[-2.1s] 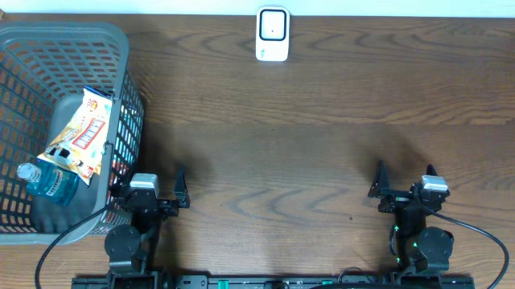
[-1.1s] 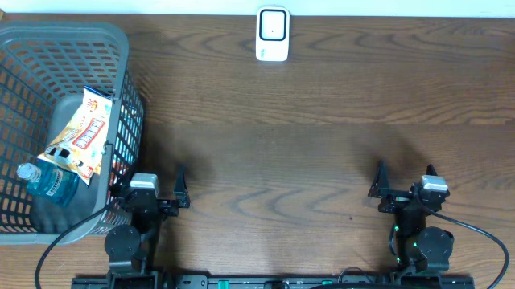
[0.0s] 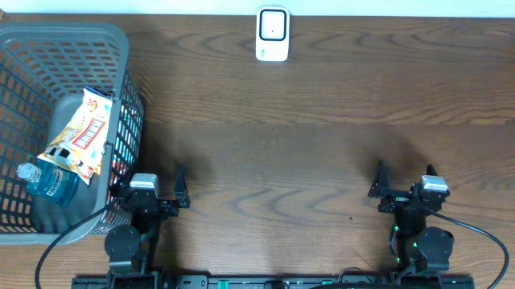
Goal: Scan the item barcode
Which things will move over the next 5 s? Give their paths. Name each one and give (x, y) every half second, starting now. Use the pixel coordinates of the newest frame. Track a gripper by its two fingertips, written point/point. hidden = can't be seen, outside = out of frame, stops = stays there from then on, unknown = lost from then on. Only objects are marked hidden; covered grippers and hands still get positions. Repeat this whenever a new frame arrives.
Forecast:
robot's left gripper: (137, 163)/(180, 166) (137, 163)/(180, 166) (137, 163)/(180, 165) (138, 162)/(180, 164) (135, 146)/(175, 146) (155, 107)/(193, 112) (176, 95)/(211, 117) (161, 74)/(195, 95) (141, 55)/(169, 57) (145, 50)/(175, 56) (131, 43)/(157, 42)

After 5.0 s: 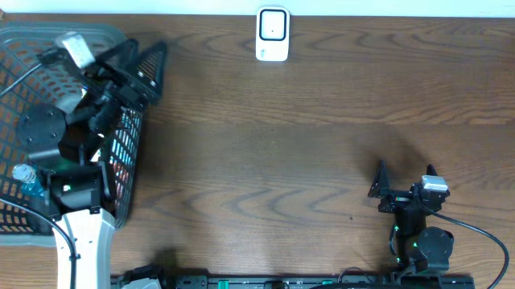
robot's left gripper: (131, 43)/(157, 42) (86, 78)/(108, 48) (62, 103)/(89, 65) (49, 153)/(65, 109) (43, 188)/(46, 141) (51, 197)/(43, 152) (61, 200)/(45, 160) (72, 199)/(63, 173) (70, 195)/(65, 177) (67, 203)/(55, 165) (37, 217)/(15, 178)

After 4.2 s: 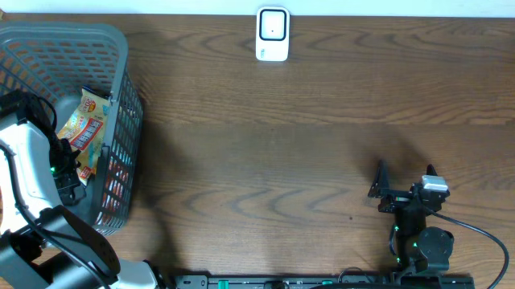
blue Listerine mouthwash bottle: hidden hidden hidden (60, 180) (60, 180) (59, 178) (64, 178) (48, 164) (82, 136) (189, 88) (235, 103)
robot's left gripper: (73, 203)/(63, 169) (52, 205)/(38, 164) (36, 219)/(10, 182) (31, 204)/(17, 161) (19, 200)/(39, 158) (43, 202)/(69, 169) (64, 193)/(79, 176) (55, 190)/(71, 170) (6, 129)/(19, 99) (164, 71)/(185, 54) (265, 133)/(288, 128)

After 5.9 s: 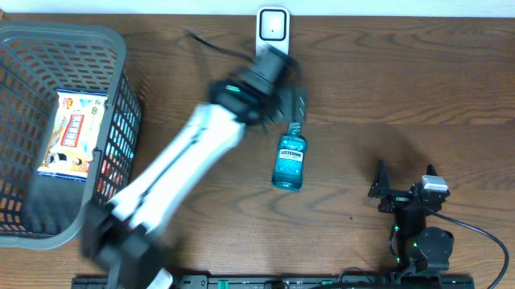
red wrapped snack bar: (101, 200) (101, 200) (101, 200) (105, 200) hidden hidden (40, 125) (124, 110) (239, 131) (257, 153) (257, 153)
robot's left gripper: (261, 105)/(302, 104) (55, 126)/(83, 82) (73, 201)/(52, 165) (103, 211)/(79, 188) (114, 214)/(93, 194) (102, 202)/(101, 201) (5, 128)/(5, 127) (181, 84)/(183, 84) (246, 130)/(247, 130) (245, 148)/(273, 151) (147, 55)/(199, 38)

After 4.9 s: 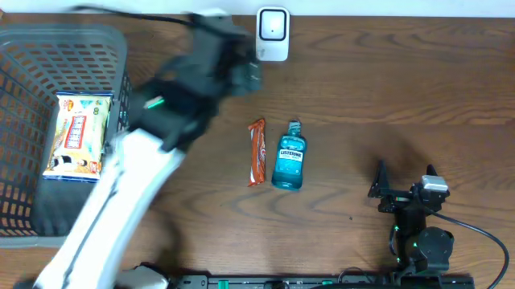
yellow and white snack bag: (78, 136) (78, 136) (77, 136) (76, 136) (76, 136) (75, 136) (71, 113) (144, 123) (235, 142) (309, 157) (315, 158)
small orange packet: hidden (118, 169) (116, 169) (113, 169) (113, 170) (112, 173) stops
robot's left gripper: (196, 62)/(245, 55) (24, 136)/(36, 83) (55, 153)/(61, 114) (69, 162)/(74, 128) (82, 151)/(82, 144) (71, 149)/(71, 147) (40, 135)/(40, 134) (183, 115)/(185, 114) (275, 136)/(276, 136) (279, 144)/(309, 150) (228, 84)/(276, 87)

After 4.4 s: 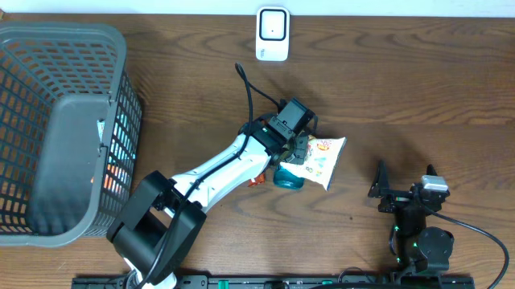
yellow and white snack bag: (307, 157) (314, 157) (320, 158) (325, 159) stops
small orange packet: (111, 177) (111, 177) (111, 177) (111, 177) (111, 177) (111, 177) (111, 178) (79, 153) (113, 140) (206, 149) (239, 159)
robot's left gripper: (287, 146)/(301, 148) (258, 104)/(301, 111) (13, 113)/(47, 66) (42, 178)/(37, 130) (77, 195)/(96, 159) (92, 191)/(111, 158) (105, 186)/(115, 171) (63, 164)/(72, 148) (64, 133)/(73, 114) (195, 140)/(209, 131) (227, 153)/(239, 147)

